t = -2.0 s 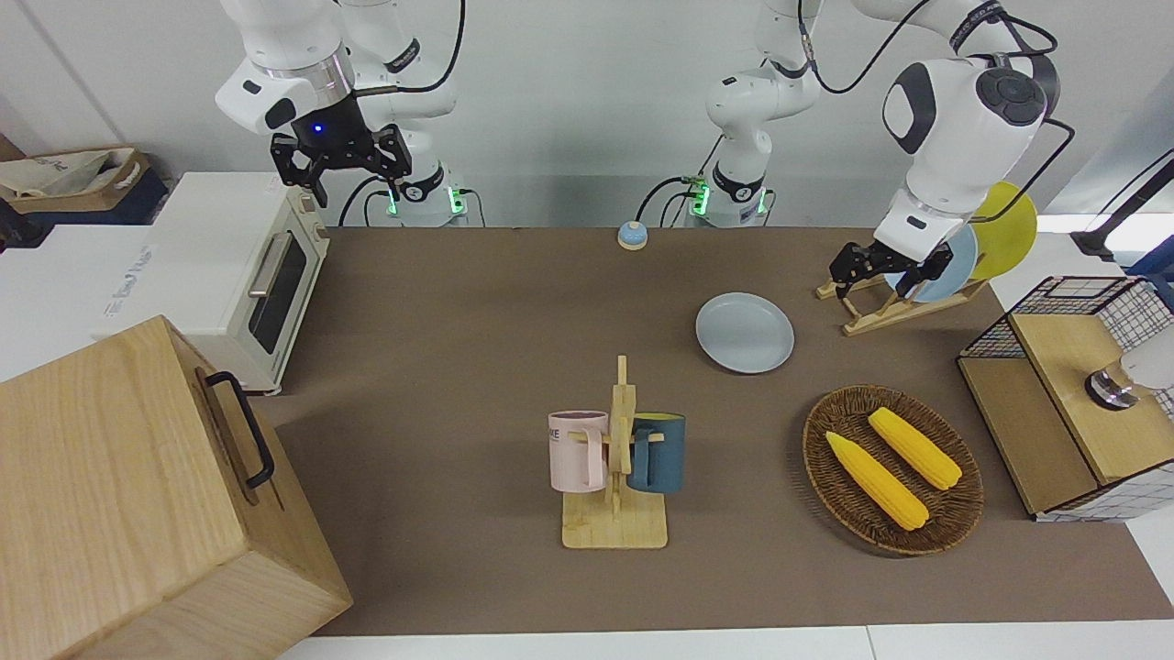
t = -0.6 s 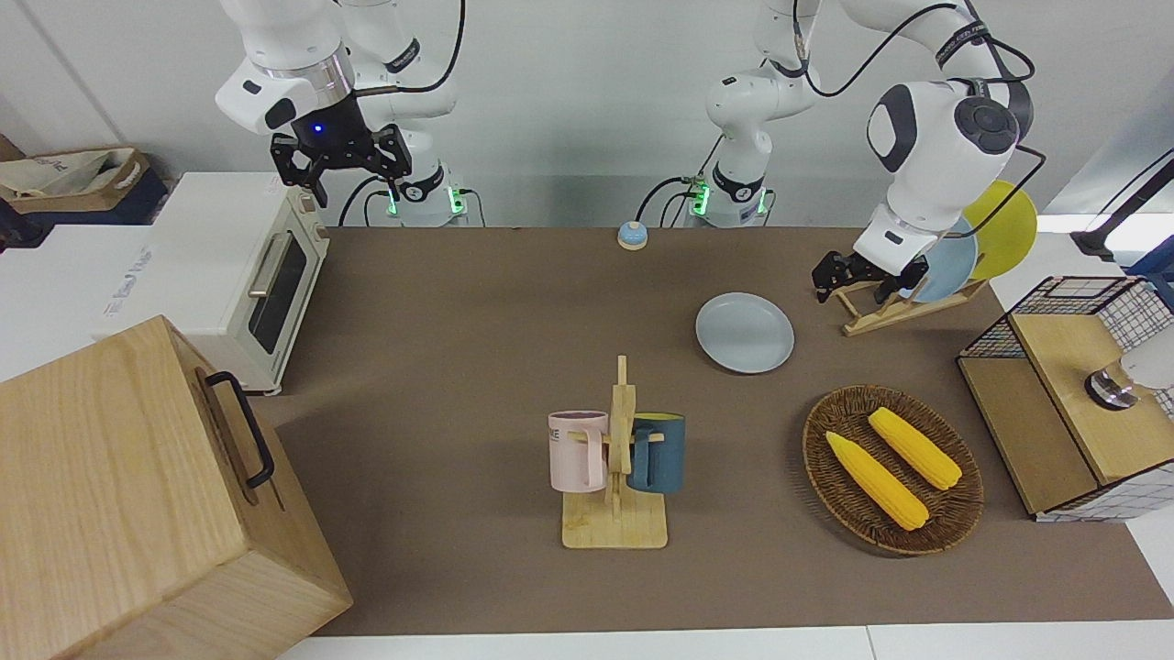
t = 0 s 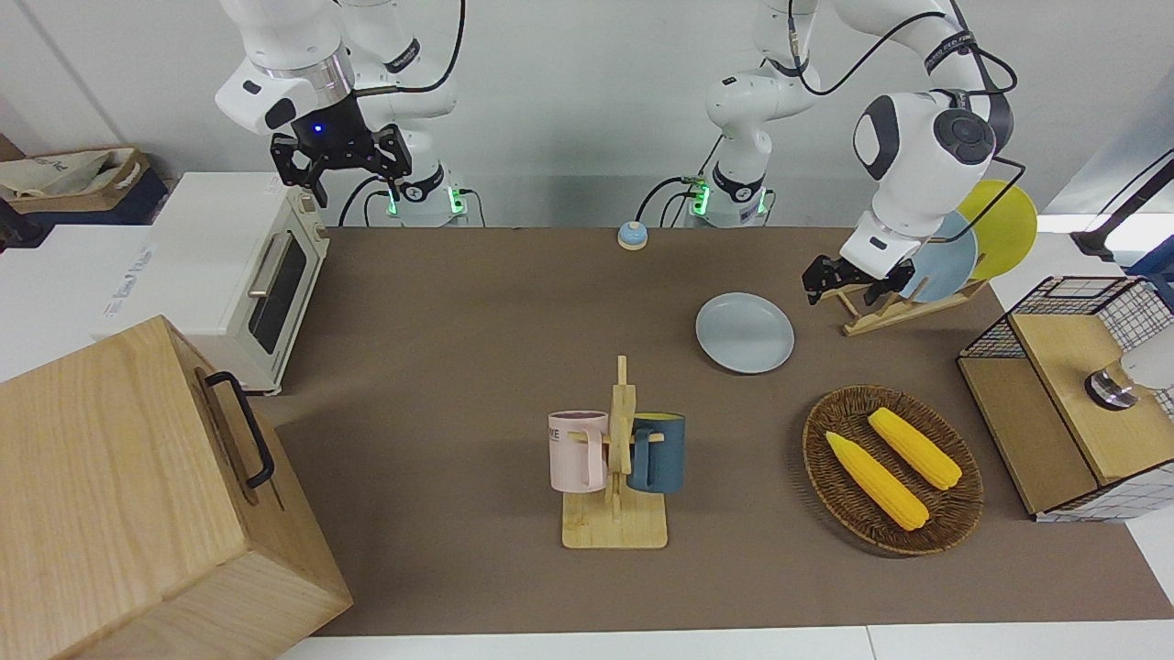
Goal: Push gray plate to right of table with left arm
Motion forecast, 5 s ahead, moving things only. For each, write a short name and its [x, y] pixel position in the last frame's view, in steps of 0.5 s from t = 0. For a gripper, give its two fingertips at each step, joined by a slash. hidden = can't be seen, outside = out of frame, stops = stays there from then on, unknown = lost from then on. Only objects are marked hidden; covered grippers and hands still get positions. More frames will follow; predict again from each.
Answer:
robot's left gripper: [814, 300]/[865, 300] [812, 300]/[863, 300] [811, 300]/[862, 300] [809, 300]/[859, 300] [804, 308]/[854, 308] [793, 316]/[840, 315] [783, 325]/[828, 324] [778, 328]/[821, 327] [778, 328]/[818, 327] [788, 331]/[802, 330] [792, 330]/[793, 330]

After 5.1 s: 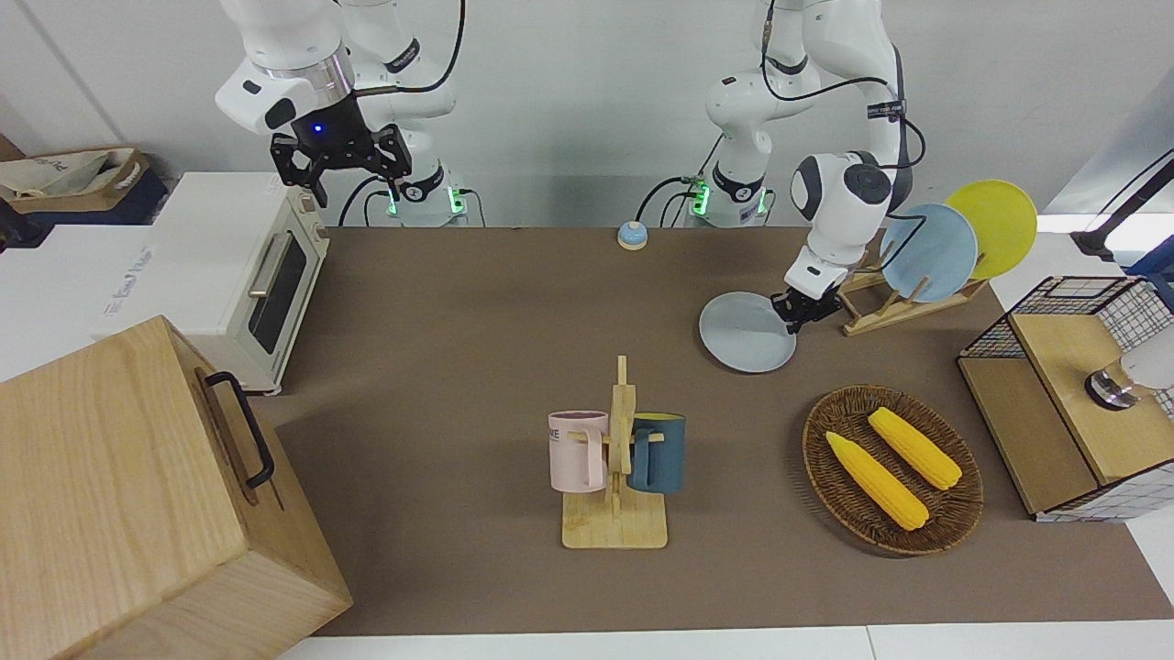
gray plate: [748, 332] [724, 332] [673, 329] [614, 325] [552, 321] [514, 323] [494, 323] stops
robot's left gripper: [792, 330]/[793, 330] [770, 331]/[771, 331] [717, 325]/[718, 325] [653, 316]/[654, 315] [595, 309]/[597, 309] [556, 311]/[557, 311] [537, 312]/[538, 312] [531, 313]/[533, 313] [519, 316]/[548, 309] [518, 312]/[560, 300] [583, 291]/[631, 277]

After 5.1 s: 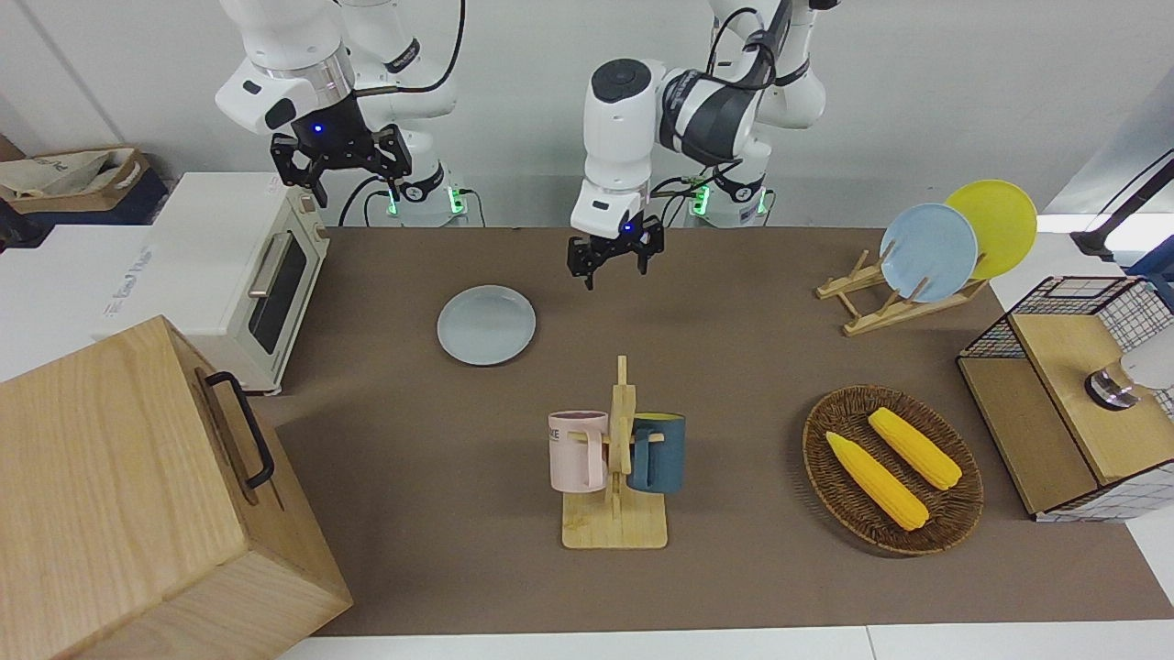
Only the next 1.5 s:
robot's left gripper: [592, 286]/[641, 272] [672, 271]/[727, 259] [759, 273]/[818, 271] [813, 278]/[874, 279]

